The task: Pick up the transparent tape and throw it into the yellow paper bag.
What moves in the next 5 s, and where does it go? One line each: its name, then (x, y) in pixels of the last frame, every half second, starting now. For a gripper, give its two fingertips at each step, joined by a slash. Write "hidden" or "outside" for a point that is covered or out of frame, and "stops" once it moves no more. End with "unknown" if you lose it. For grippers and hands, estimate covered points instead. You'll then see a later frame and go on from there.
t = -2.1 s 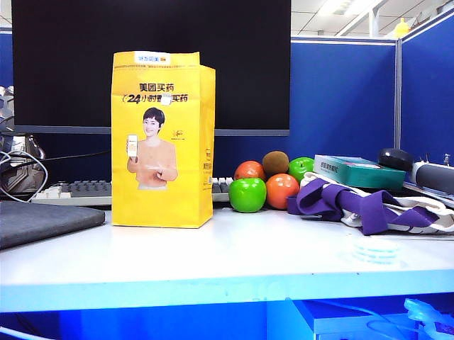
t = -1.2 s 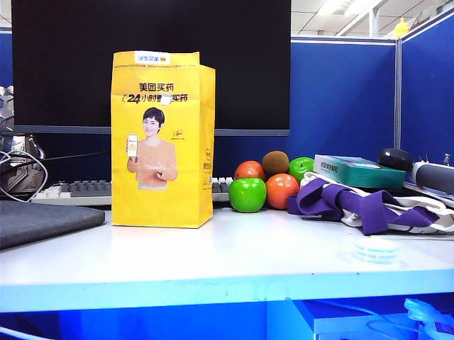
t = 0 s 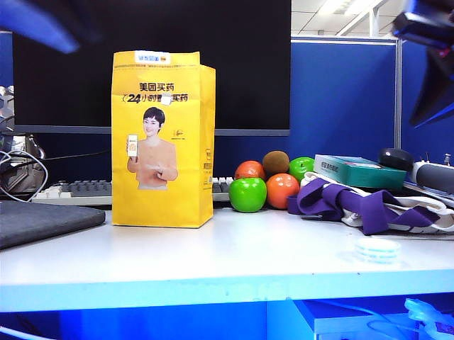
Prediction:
transparent tape roll: (377, 251) (377, 251) (377, 251) (377, 251) (377, 251) (377, 249) (363, 213) (290, 72) (265, 12) hidden (177, 30)
robot's left gripper: (88, 56)/(111, 47) (153, 98)/(184, 82) (202, 75)/(237, 37) (210, 95)/(246, 54) (211, 99)/(248, 59) (211, 99)/(248, 59) (203, 100)/(242, 69) (157, 75)/(201, 77) outside outside outside
robot's right gripper: (416, 118)/(416, 118) (394, 157)/(417, 163) (364, 183)/(422, 192) (357, 244)/(416, 251) (354, 245)/(412, 251) (370, 249)/(401, 252) (350, 212)/(373, 215) (286, 65)/(303, 75) outside outside/(203, 8) (177, 30)/(188, 43)

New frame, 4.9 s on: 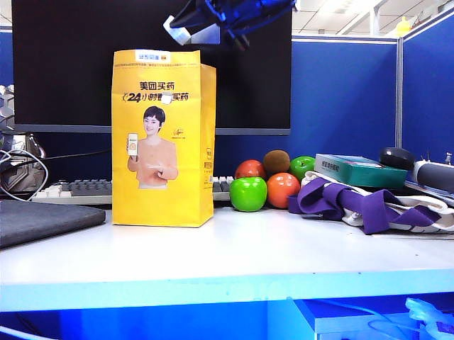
robot's left gripper: outside (99, 2)/outside outside outside outside outside outside outside outside outside outside
robot's right gripper: (177, 27)/(189, 40) (169, 8)/(195, 37) outside outside outside outside (424, 22)/outside (430, 92)/outside (433, 108)/outside (433, 108)/outside (440, 99)/outside

